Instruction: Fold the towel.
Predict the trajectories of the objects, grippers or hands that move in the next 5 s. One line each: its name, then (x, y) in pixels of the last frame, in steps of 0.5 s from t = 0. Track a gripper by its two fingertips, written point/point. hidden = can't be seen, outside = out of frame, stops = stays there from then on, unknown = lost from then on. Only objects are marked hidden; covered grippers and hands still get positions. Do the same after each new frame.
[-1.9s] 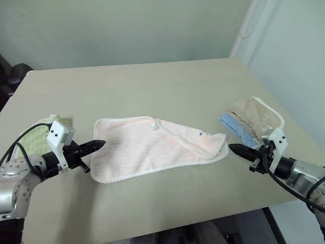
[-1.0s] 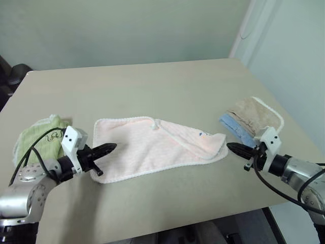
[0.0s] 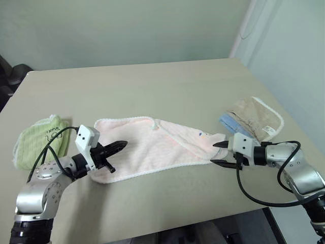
pink towel: (150, 147) (150, 147) (150, 147) (150, 147) (150, 147) (150, 147) (150, 147) (150, 146) (161, 122) (166, 81) (158, 116)
left gripper: (127, 142)/(126, 143) (129, 146)/(128, 147) (129, 145)/(128, 146) (125, 134)/(119, 129) (121, 122)/(111, 113) (116, 120)/(104, 110) (118, 127)/(105, 118) (114, 125)/(112, 125) (99, 88)/(97, 89) (97, 59)/(95, 60) (90, 101)/(88, 102)
right gripper: (210, 160)/(213, 145) (211, 161)/(212, 145) (207, 157)/(207, 141) (205, 151)/(206, 140) (203, 145)/(205, 139) (203, 143)/(205, 139) (203, 146)/(205, 142) (203, 145)/(205, 142) (234, 109)/(236, 107) (245, 69)/(247, 67) (234, 117)/(237, 114)

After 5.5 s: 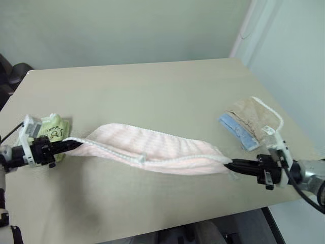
pink towel: (151, 150) (158, 149) (161, 146) (161, 147) (161, 148) (161, 146) stops
left gripper: (83, 143)/(81, 144) (98, 128)/(96, 129) (108, 123)/(106, 124) (110, 125)/(108, 126) (111, 127)/(109, 128) (115, 129)/(102, 120) (102, 120)/(85, 113) (108, 116)/(93, 112) (131, 127)/(119, 120) (139, 132)/(128, 125) (141, 131)/(130, 124)
right gripper: (223, 165)/(227, 162) (228, 162)/(232, 161) (228, 151)/(231, 150) (226, 151)/(230, 150) (225, 154)/(228, 151) (224, 156)/(232, 146) (233, 150)/(242, 141) (222, 152)/(229, 149) (235, 155)/(238, 155) (231, 163)/(235, 171) (221, 163)/(225, 172)

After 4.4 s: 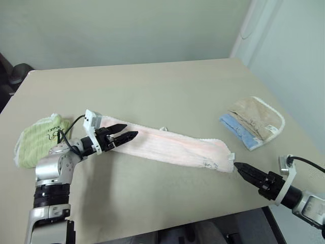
pink towel: (161, 145) (161, 145) (160, 145) (167, 144) (173, 143) (166, 142) (160, 142) (158, 142) (158, 142) stops
left gripper: (138, 132)/(127, 125) (141, 131)/(130, 125) (142, 131)/(131, 124) (143, 131)/(132, 124) (145, 129)/(134, 123) (147, 129)/(136, 123) (148, 131)/(136, 124) (142, 127)/(131, 122) (136, 124)/(125, 120) (131, 124)/(120, 122) (116, 125)/(106, 130)
right gripper: (234, 163)/(237, 170) (221, 164)/(225, 174) (221, 160)/(224, 166) (232, 153)/(234, 156) (235, 142)/(237, 144) (209, 136)/(211, 136) (185, 144)/(190, 139) (181, 140)/(188, 130) (184, 133)/(190, 124) (187, 133)/(190, 129) (190, 123)/(192, 123)

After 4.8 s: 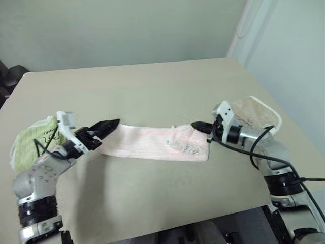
pink towel: (156, 142) (155, 142) (155, 142) (158, 141) (160, 140) (165, 134) (177, 140) (182, 142) stops
left gripper: (120, 119)/(110, 121) (110, 133)/(101, 142) (103, 141)/(96, 157) (112, 131)/(107, 147) (116, 131)/(113, 136) (130, 110)/(128, 114) (180, 129)/(178, 131) (201, 137)/(198, 137) (207, 109)/(200, 108) (168, 125)/(165, 124) (172, 141)/(170, 142)
right gripper: (191, 124)/(193, 124) (189, 122)/(191, 121) (188, 120)/(190, 119) (190, 117)/(192, 117) (193, 117)/(195, 116) (203, 114)/(205, 113) (213, 112)/(215, 111) (218, 112)/(220, 112) (217, 113)/(219, 112) (198, 120)/(200, 119) (186, 140)/(188, 140)

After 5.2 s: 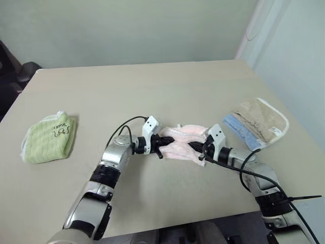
pink towel: (184, 144) (184, 142) (185, 143) (185, 144) (188, 144) (193, 146) (197, 146) (195, 140) (179, 123) (166, 120) (164, 124)
left gripper: (175, 140)/(173, 141) (168, 117)/(166, 118) (158, 115)/(156, 116) (160, 125)/(158, 127) (171, 136)/(167, 137) (183, 140)/(177, 141) (186, 142)/(181, 143) (184, 133)/(180, 134) (169, 113)/(165, 116) (155, 114)/(152, 117) (154, 123)/(150, 125)
right gripper: (188, 143)/(190, 143) (199, 134)/(201, 134) (202, 131)/(211, 127) (203, 127)/(215, 122) (203, 124)/(216, 119) (204, 123)/(217, 119) (204, 122)/(217, 118) (204, 121)/(217, 117) (205, 120)/(218, 116) stops

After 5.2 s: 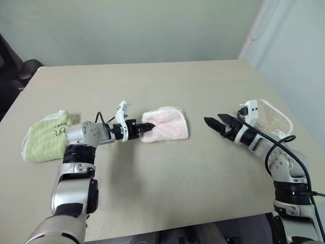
pink towel: (165, 125) (167, 125) (169, 124) (166, 120) (130, 100) (50, 66) (23, 106) (28, 132) (26, 135) (24, 135) (28, 131)
left gripper: (155, 126)/(152, 128) (162, 124)/(156, 126) (167, 123)/(160, 125) (159, 119)/(156, 122) (123, 98)/(121, 102) (47, 65)/(45, 71) (15, 108)/(15, 114) (29, 131)/(27, 148) (28, 131)/(23, 158) (22, 126)/(10, 155) (22, 103)/(8, 133)
right gripper: (204, 118)/(217, 114) (204, 119)/(217, 115) (203, 119)/(216, 116) (203, 120)/(217, 117) (203, 121)/(216, 118) (201, 122)/(214, 118) (197, 120)/(209, 116) (197, 120)/(209, 116) (197, 121)/(209, 116) (202, 118)/(215, 114) (210, 114)/(224, 109)

